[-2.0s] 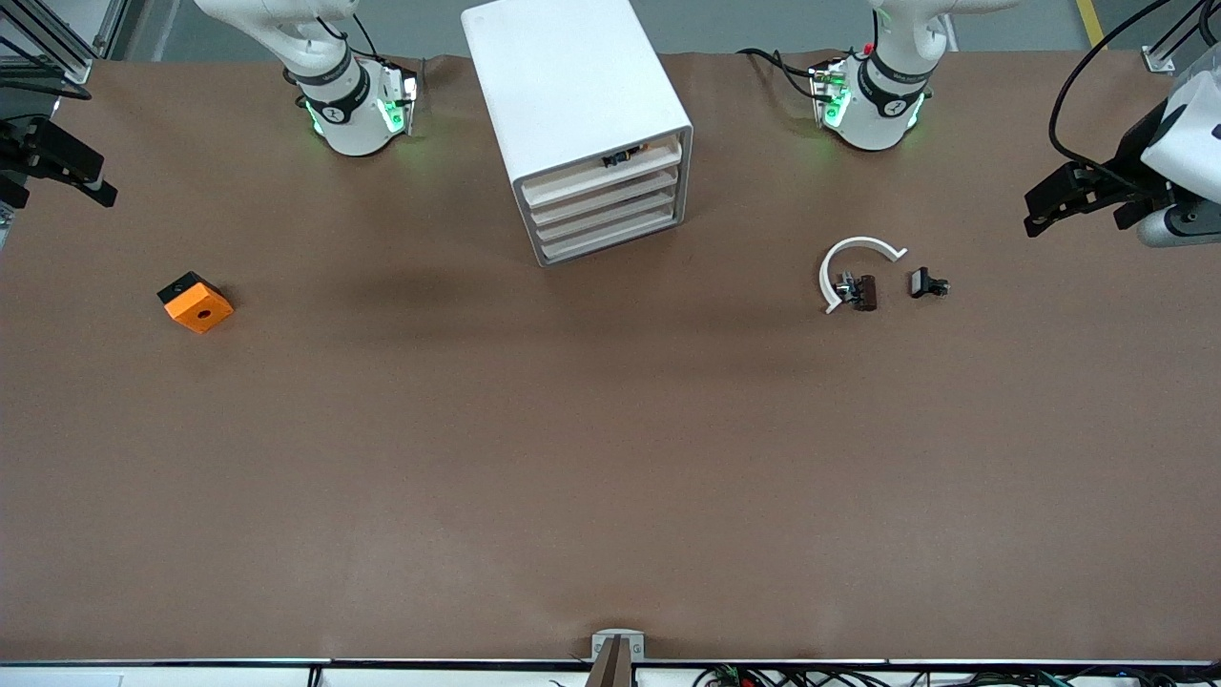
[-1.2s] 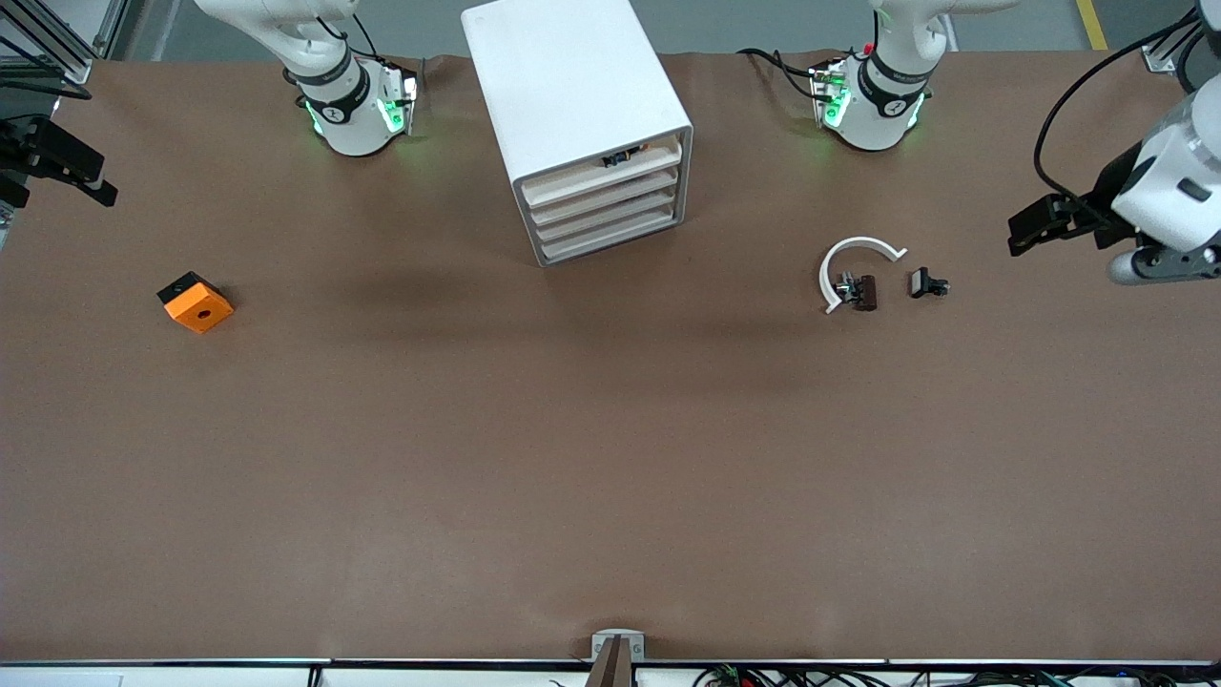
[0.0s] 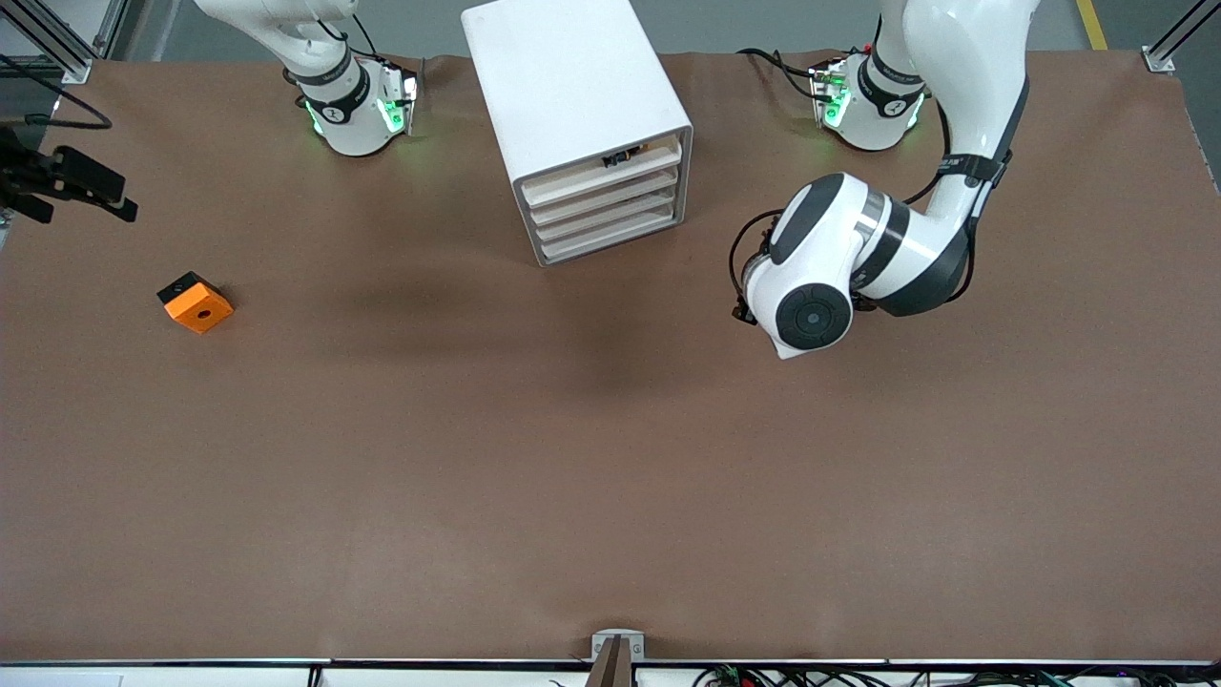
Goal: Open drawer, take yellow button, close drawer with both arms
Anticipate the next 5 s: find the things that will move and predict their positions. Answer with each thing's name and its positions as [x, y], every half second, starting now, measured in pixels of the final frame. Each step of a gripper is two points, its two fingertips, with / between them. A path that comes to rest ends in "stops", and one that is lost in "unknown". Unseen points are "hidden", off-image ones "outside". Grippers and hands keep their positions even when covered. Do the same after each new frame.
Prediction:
white cabinet drawer: [599, 160] [599, 160] [599, 160] [599, 160] [599, 160] [599, 160] [599, 160] [599, 160] [601, 163] [605, 175] [611, 189]
yellow button with black body: [628, 155] [628, 155] [628, 155] [628, 155] [628, 155] [628, 155] [628, 155] [628, 155] [629, 156] [638, 169] [646, 192]
robot's left gripper: [742, 289]/[764, 235] [709, 269]/[708, 217] [668, 252]/[666, 205] [632, 242]/[631, 197] [607, 222]/[607, 187] [595, 209]/[595, 178] [586, 197]/[586, 174] [581, 184]/[581, 172] [583, 185]/[581, 178] [595, 205]/[594, 199] [604, 229]/[603, 223]
robot's right gripper: [58, 219]/[135, 217] [95, 263]/[165, 263] [99, 271]/[167, 273] [90, 274]/[157, 275] [86, 275]/[152, 277] [100, 273]/[166, 281] [108, 273]/[174, 282] [119, 271]/[183, 285] [186, 261]/[249, 290] [288, 232]/[343, 273] [378, 192]/[424, 242]

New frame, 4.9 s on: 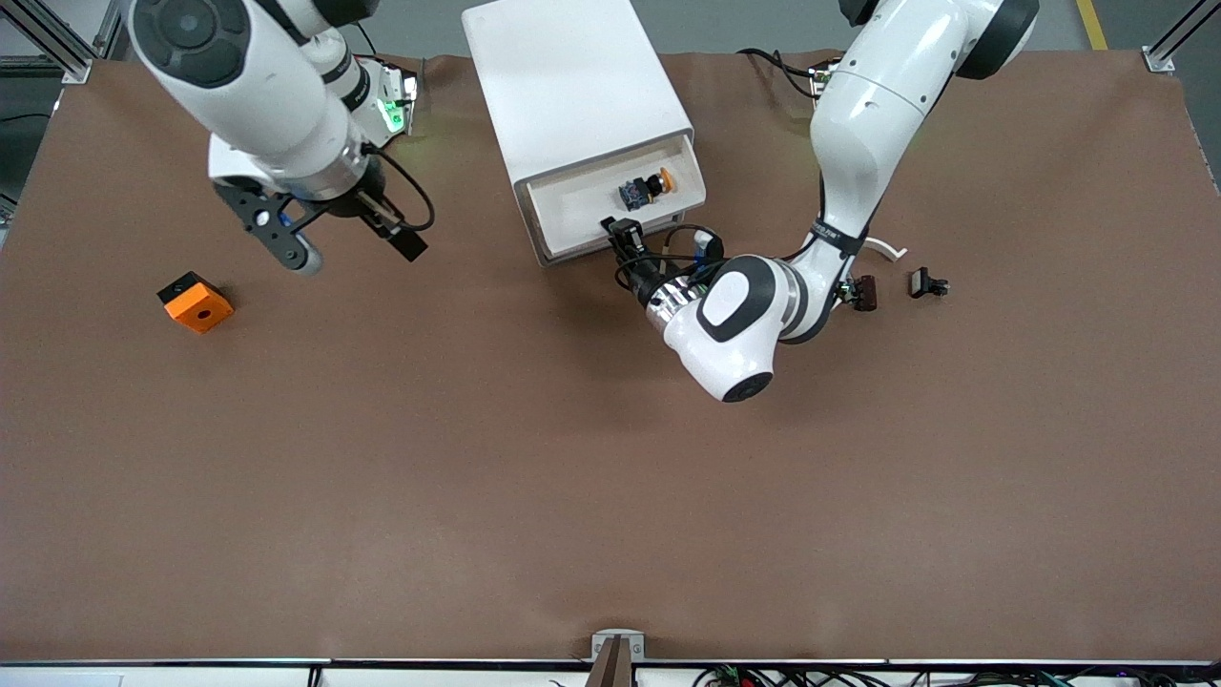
yellow button with black body: [645, 189] [650, 209] [651, 210] [651, 210] [651, 210] [651, 210] [651, 210] [651, 210] [638, 215] [538, 255] [439, 296]
robot's left gripper: [603, 225]/[602, 219] [609, 250]/[607, 240] [627, 315]/[623, 270] [695, 377]/[701, 319] [738, 380]/[752, 320] [788, 380]/[818, 323] [826, 370]/[871, 320] [846, 344]/[910, 313] [778, 345]/[841, 330] [714, 335]/[770, 322] [644, 301]/[698, 286]
robot's right gripper: [366, 198]/[414, 247] [421, 168]/[462, 222] [506, 150]/[543, 203] [569, 173]/[596, 225] [608, 182]/[631, 232] [622, 190]/[646, 239] [635, 209]/[646, 232] [641, 207]/[652, 228] [627, 223]/[646, 240] [534, 272]/[561, 280] [419, 334]/[447, 337]

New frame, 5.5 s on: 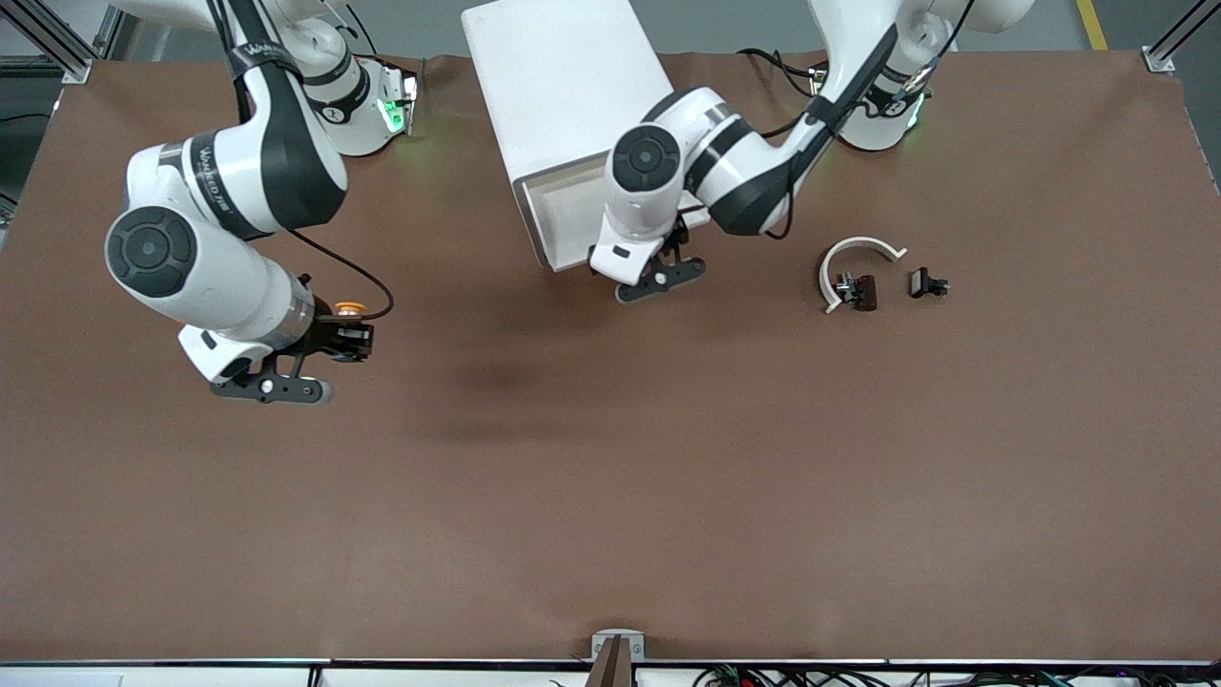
white cabinet drawer: [614, 198] [604, 173] [600, 163] stops
yellow button with black body: [349, 332] [295, 344] [255, 358] [248, 365] [259, 370] [269, 374] stops
robot's left gripper: [610, 271]/[661, 252] [591, 222]/[640, 202] [581, 206]/[629, 185] [579, 203]/[625, 176] [613, 256]/[655, 219] [692, 333]/[736, 294] [754, 371]/[809, 341] [874, 374]/[940, 353] [952, 334]/[1026, 315] [1009, 265]/[1090, 256] [1008, 219]/[1092, 210]
robot's right gripper: [337, 349]/[365, 351] [281, 360]/[307, 363] [245, 373]/[269, 376] [229, 380]/[252, 382] [252, 382]/[273, 384] [237, 387]/[275, 390] [182, 348]/[238, 352] [115, 282]/[184, 285] [88, 260]/[164, 264] [68, 261]/[145, 266] [51, 224]/[131, 231]

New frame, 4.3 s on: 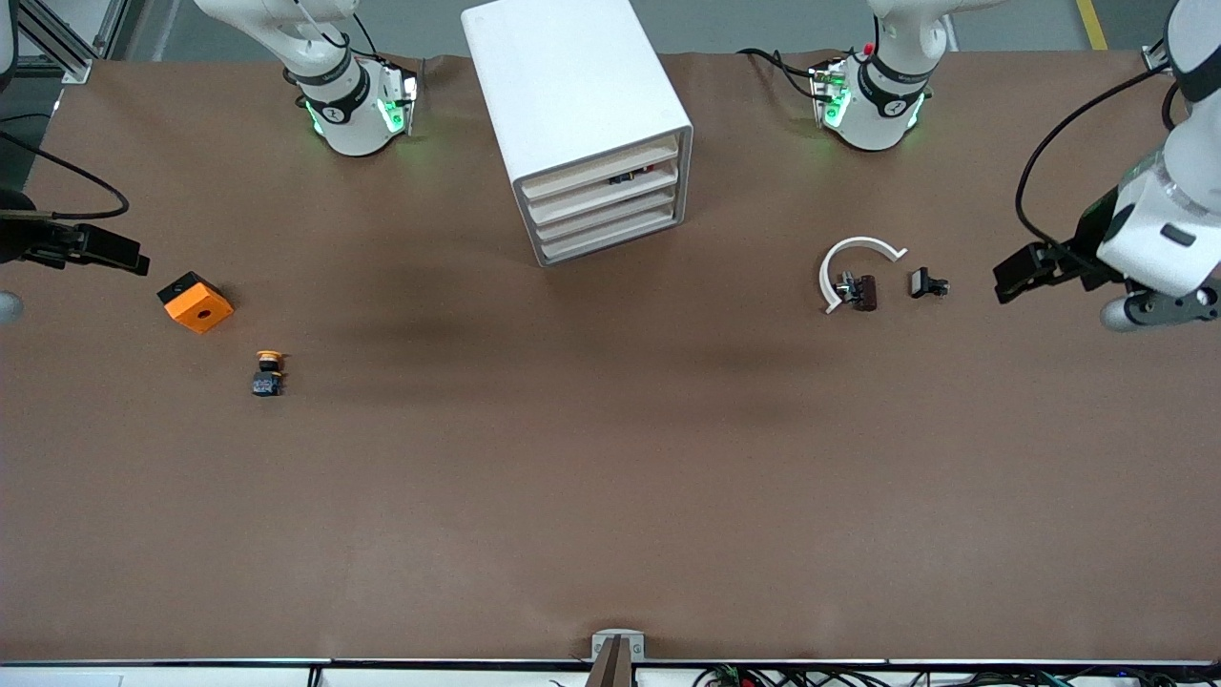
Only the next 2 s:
robot's left gripper: [1001, 298]/[1078, 284] [1003, 225]/[1087, 216] [1012, 208]/[1097, 202] stops
robot's right gripper: [68, 261]/[144, 267] [61, 243]/[139, 249] [48, 211]/[126, 221] [53, 196]/[129, 206] [28, 175]/[107, 185]

